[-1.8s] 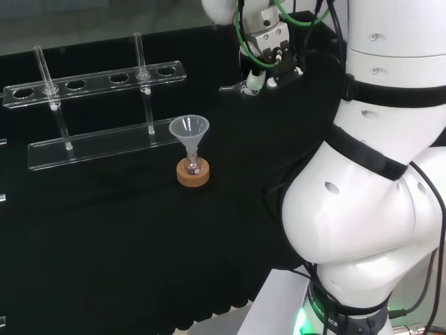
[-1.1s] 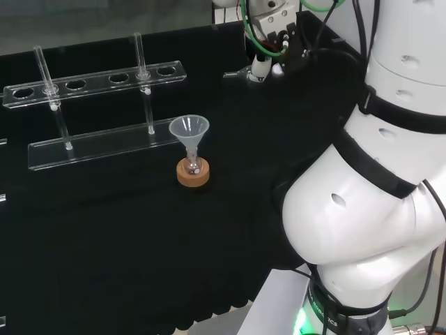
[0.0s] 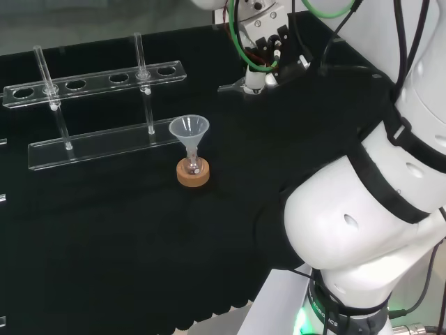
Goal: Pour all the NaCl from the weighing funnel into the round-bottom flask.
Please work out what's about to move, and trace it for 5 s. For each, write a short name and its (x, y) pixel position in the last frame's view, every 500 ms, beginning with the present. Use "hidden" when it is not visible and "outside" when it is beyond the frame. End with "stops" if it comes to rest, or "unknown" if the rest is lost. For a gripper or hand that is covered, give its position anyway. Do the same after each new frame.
clear glass weighing funnel: (244, 86) (240, 95) (234, 102) (226, 104) (223, 105) (221, 106) (219, 107) stops
robot's hand: (257, 97) (254, 105) (249, 112) (241, 113) (240, 113) (236, 112) (234, 111) stops

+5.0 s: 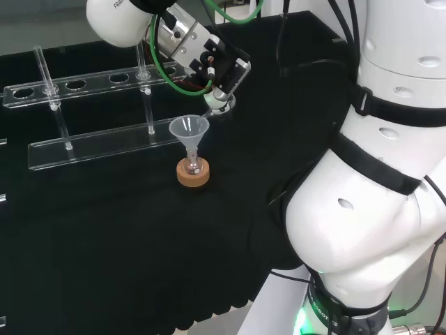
clear glass weighing funnel: (217, 109) (216, 108) (215, 108) (215, 108) (214, 108) (213, 107) (213, 107) (211, 107) (210, 108) (208, 106) (206, 105)
robot's hand: (232, 112) (231, 111) (231, 110) (229, 110) (229, 108) (229, 108) (226, 107) (226, 106) (224, 107) (220, 104) (220, 103)

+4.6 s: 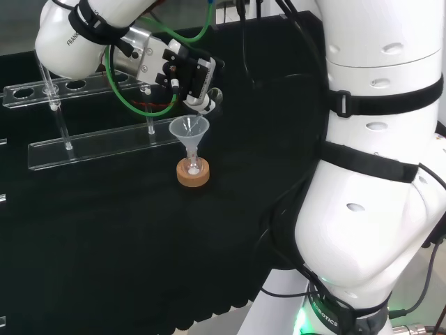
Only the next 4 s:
clear glass weighing funnel: (208, 105) (206, 105) (205, 105) (205, 104) (206, 103) (208, 102) (210, 98) (223, 94) (216, 91)
robot's hand: (220, 104) (219, 103) (215, 102) (216, 101) (219, 102) (221, 102) (224, 101) (238, 99) (232, 100)

